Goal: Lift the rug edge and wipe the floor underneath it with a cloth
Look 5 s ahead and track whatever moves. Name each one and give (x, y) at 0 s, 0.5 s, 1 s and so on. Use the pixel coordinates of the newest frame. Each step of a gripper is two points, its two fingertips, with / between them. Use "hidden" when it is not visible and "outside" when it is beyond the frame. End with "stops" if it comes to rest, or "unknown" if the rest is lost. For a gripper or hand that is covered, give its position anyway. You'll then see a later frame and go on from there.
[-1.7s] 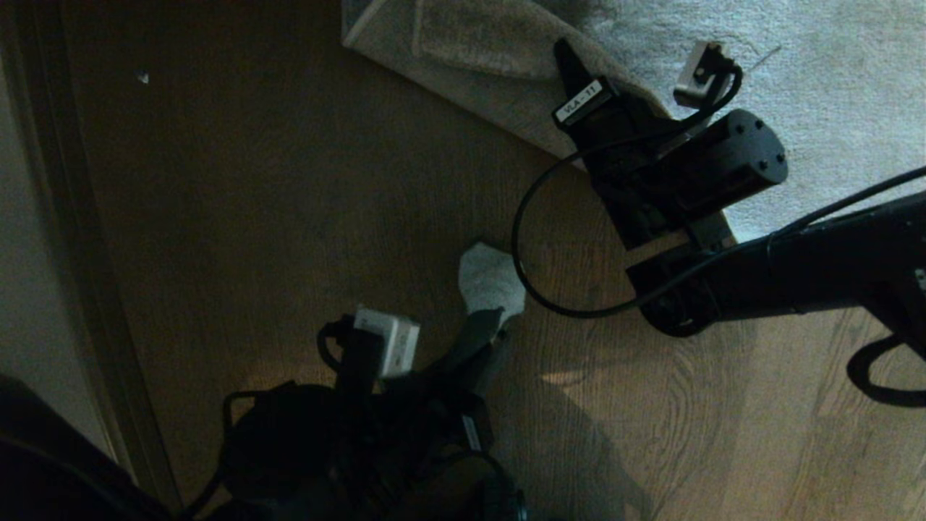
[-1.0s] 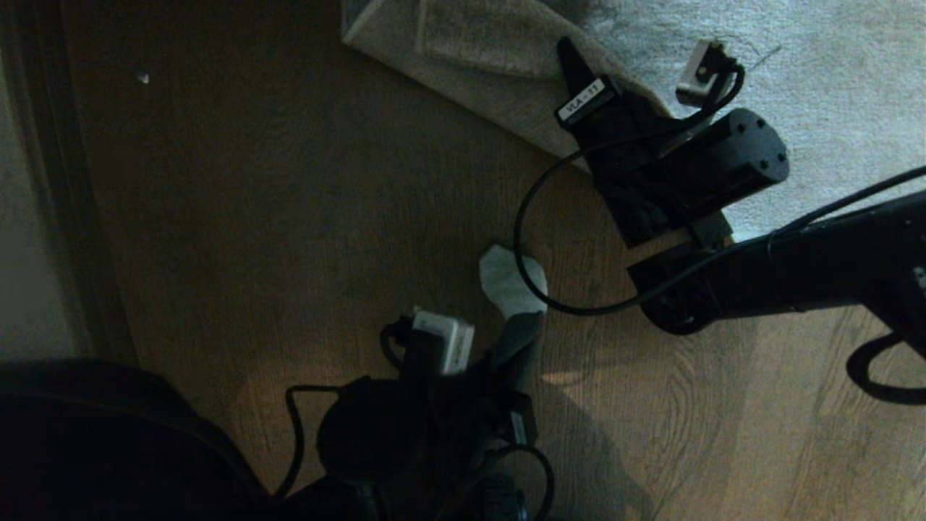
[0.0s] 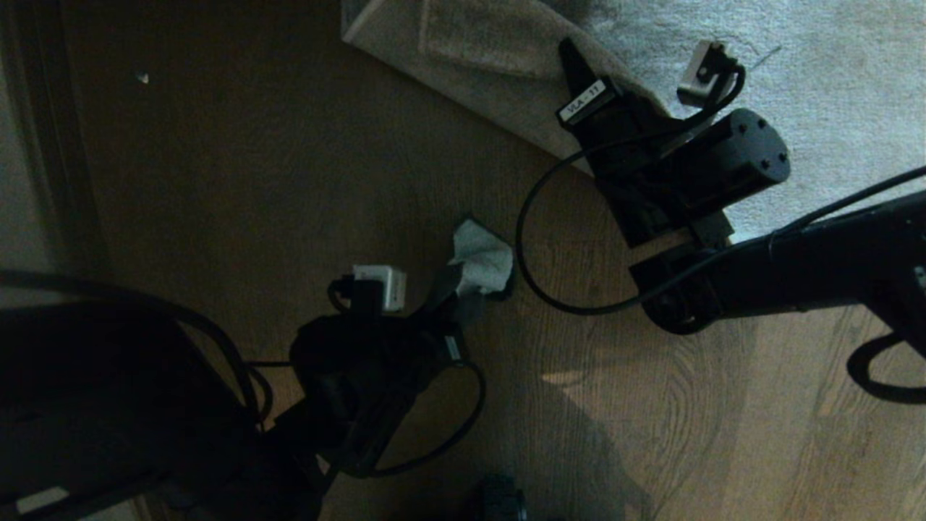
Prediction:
gray-green cloth: (473, 268) (441, 269) (450, 270) (462, 270) (502, 312) (507, 321) (484, 302) (449, 275) (431, 267) (425, 266) (444, 273)
robot's left gripper: (448, 298)/(453, 298) (398, 278)/(402, 278) (371, 268)/(376, 267) (437, 292)/(442, 292) (519, 363)/(526, 365) (524, 370)/(531, 372) (495, 346)/(501, 348) (434, 308)/(439, 308) (393, 287)/(398, 287) (383, 281)/(387, 281) (427, 300)/(432, 300)
robot's right gripper: (552, 55)/(557, 60) (547, 60)/(553, 65) (542, 65)/(548, 70) (541, 66)/(547, 71) (542, 66)/(548, 71) (542, 65)/(548, 70) (542, 65)/(548, 71) (540, 68)/(546, 73) (538, 73)/(544, 78) stops

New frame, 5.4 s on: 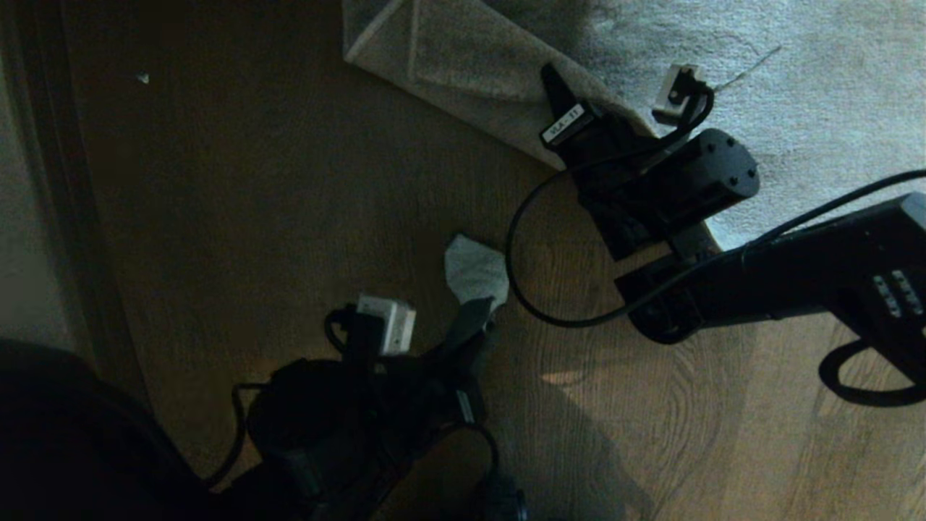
gray-green cloth: (472, 292) (489, 313) (467, 295) (442, 275) (424, 267) (407, 263) (387, 258) (366, 254) (393, 253) (454, 285) (466, 289)
robot's left gripper: (474, 335)/(480, 336) (496, 356)/(502, 357) (479, 343)/(484, 344) (425, 308)/(430, 308) (400, 296)/(405, 295) (368, 272)/(372, 271) (339, 263)/(344, 262) (317, 255)/(321, 254) (359, 258)/(363, 257) (449, 318)/(454, 319) (483, 319)/(488, 319)

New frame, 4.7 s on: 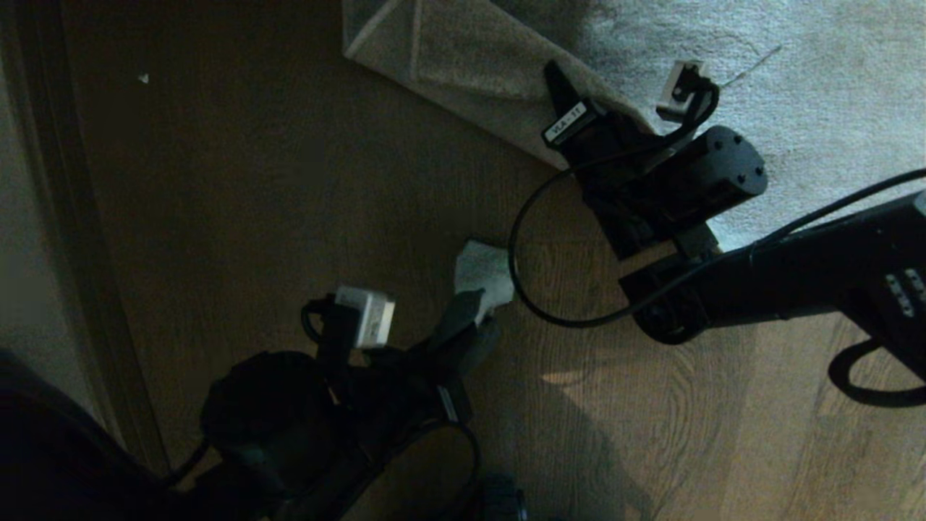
gray-green cloth: (476, 300) (461, 284) (446, 268) (432, 253) (421, 252) (410, 250) (405, 252) (436, 271) (451, 279) (450, 275) (442, 274)
robot's left gripper: (466, 329)/(472, 330) (489, 308)/(494, 309) (445, 275)/(450, 275) (387, 255)/(391, 255) (342, 241)/(346, 240) (334, 249)/(338, 248) (396, 289)/(401, 289) (443, 319)/(448, 319) (458, 313)/(463, 313) (457, 312)/(461, 312) (435, 301)/(439, 301)
robot's right gripper: (538, 76)/(544, 81) (538, 76)/(544, 81) (537, 77)/(543, 82) (532, 79)/(538, 83) (520, 79)/(526, 84) (508, 81)/(514, 85) (505, 83)/(511, 87) (500, 92)/(506, 96) stops

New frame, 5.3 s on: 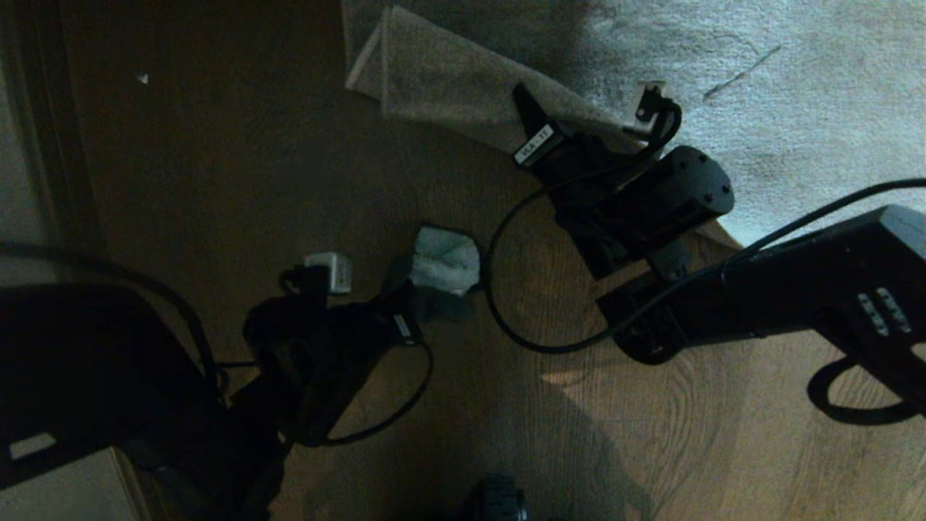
gray-green cloth: (437, 274) (416, 264) (395, 255) (379, 264) (364, 274) (339, 307) (299, 307) (286, 308) (235, 297) (175, 284) (116, 272)
robot's left gripper: (404, 288)/(409, 287) (382, 274)/(386, 274) (356, 268)/(360, 267) (337, 290)/(342, 290) (345, 309)/(350, 309) (325, 340)/(330, 340) (281, 338)/(287, 338) (270, 332)/(276, 332) (221, 316)/(228, 316) (118, 305)/(126, 303) (65, 299)/(74, 297)
robot's right gripper: (500, 94)/(506, 97) (501, 92)/(507, 96) (503, 92)/(509, 96) (503, 92)/(510, 96) (499, 98)/(506, 102) (495, 105)/(501, 109) (489, 109)/(495, 112) (485, 110)/(491, 113) stops

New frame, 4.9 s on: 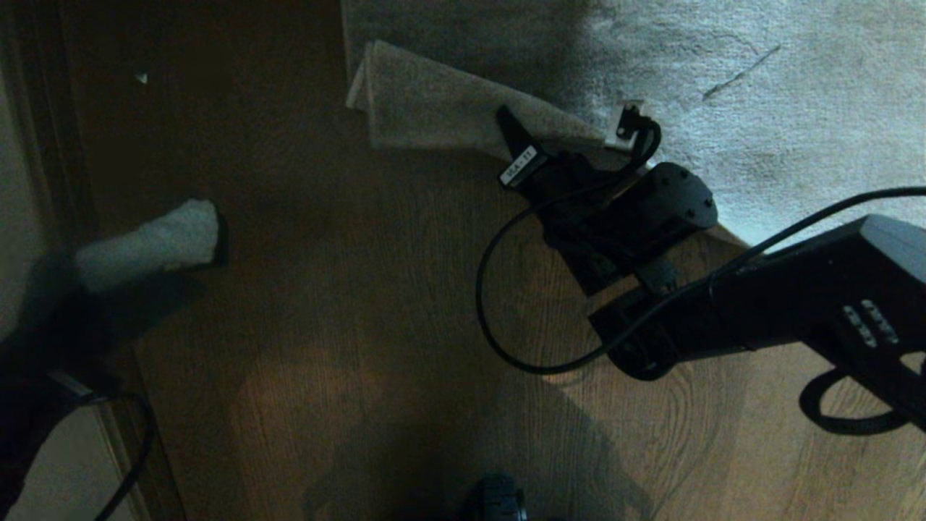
gray-green cloth: (123, 272) (97, 283) (109, 357) (131, 430) (173, 467) (186, 471) (189, 474) (180, 472) (156, 465) (130, 456) (130, 457)
robot's left gripper: (73, 300)/(83, 299) (39, 305)/(49, 303) (63, 346)/(73, 346) (54, 495)/(63, 495) outside outside outside outside outside outside outside
robot's right gripper: (483, 114)/(489, 117) (484, 110)/(490, 113) (479, 106)/(485, 109) (479, 101)/(486, 104) (477, 101)/(483, 104) (475, 98)/(482, 101) (474, 97)/(481, 100) (475, 96)/(482, 99) (473, 99)/(480, 102) (477, 98)/(483, 101) (507, 62)/(514, 66)

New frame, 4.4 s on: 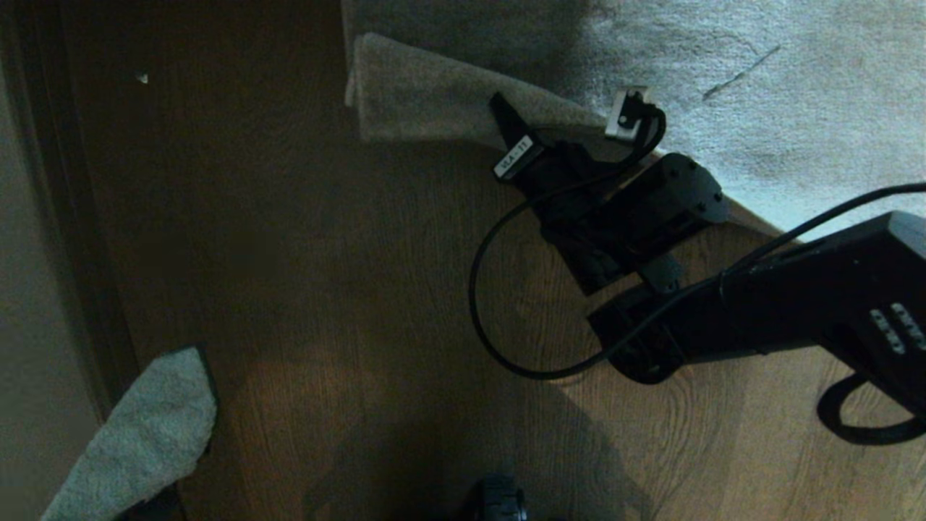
light gray rug: (664, 104) (671, 97) (677, 90) (682, 84) (684, 81) (684, 82) (667, 99) (641, 126) stops
robot's right gripper: (475, 100)/(481, 103) (500, 71)/(506, 74) (522, 38)/(529, 42) (538, 8)/(544, 13) outside/(535, 1) outside/(551, 6) outside/(501, 9) outside/(443, 7) (339, 44)/(429, 94) (409, 150)/(411, 150) (421, 202)/(422, 203)

